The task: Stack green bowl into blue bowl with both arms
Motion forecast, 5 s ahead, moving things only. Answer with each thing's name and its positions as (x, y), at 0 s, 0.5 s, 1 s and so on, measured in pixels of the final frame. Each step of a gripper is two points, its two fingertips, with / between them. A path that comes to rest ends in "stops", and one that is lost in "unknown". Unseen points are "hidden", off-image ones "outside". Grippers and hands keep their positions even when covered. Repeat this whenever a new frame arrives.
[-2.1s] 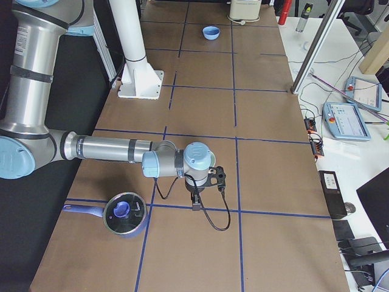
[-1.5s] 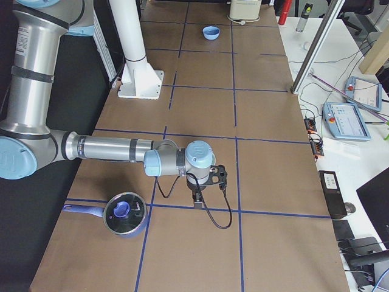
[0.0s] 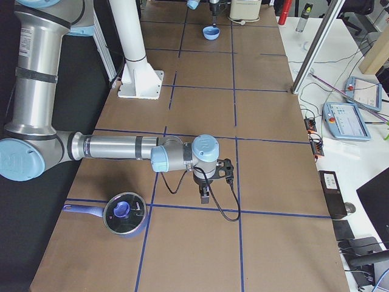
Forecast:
blue bowl: (211, 33) (212, 34) (212, 36) (212, 54) (213, 72) (212, 77) (210, 80) stops
robot's left gripper: (213, 26)/(212, 31) (211, 31)/(211, 35) (211, 34)/(211, 34) (216, 39)/(216, 39) (209, 67)/(209, 67) (206, 77)/(206, 78) (206, 76)/(206, 78) (216, 51)/(216, 57) (227, 14)/(224, 20) outside outside
robot's right gripper: (202, 179)/(204, 200) (201, 180)/(203, 200) (201, 180)/(203, 200) (201, 180)/(203, 200) (201, 180)/(203, 200) (201, 180)/(203, 200) (205, 176)/(208, 196) (212, 166)/(214, 186) (215, 148)/(216, 165) (212, 145)/(211, 162) (205, 162)/(204, 179)

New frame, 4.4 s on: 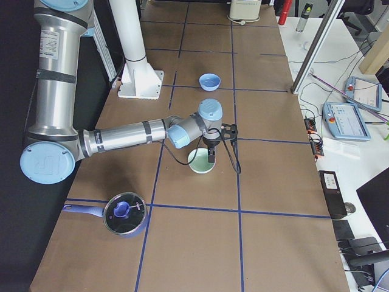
green bowl: (202, 161) (202, 161) (202, 161) (206, 144) (214, 113) (221, 83) (211, 76) (210, 80) stops
robot's right gripper: (213, 144)/(212, 161) (206, 159)/(205, 177) (201, 167)/(200, 180) (202, 170)/(202, 171) (216, 136)/(216, 137) (216, 89)/(216, 90) (206, 81)/(206, 81) (203, 86)/(203, 86) (204, 87)/(204, 88) (214, 82)/(210, 90) (234, 98)/(232, 110)

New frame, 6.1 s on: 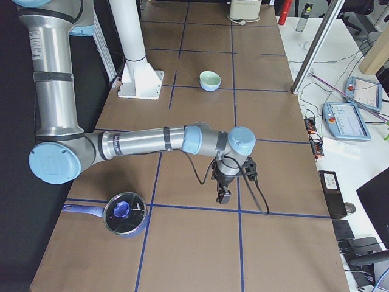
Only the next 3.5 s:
robot's right gripper: (213, 181)/(217, 201) (204, 192)/(206, 213) (205, 191)/(206, 212) stops

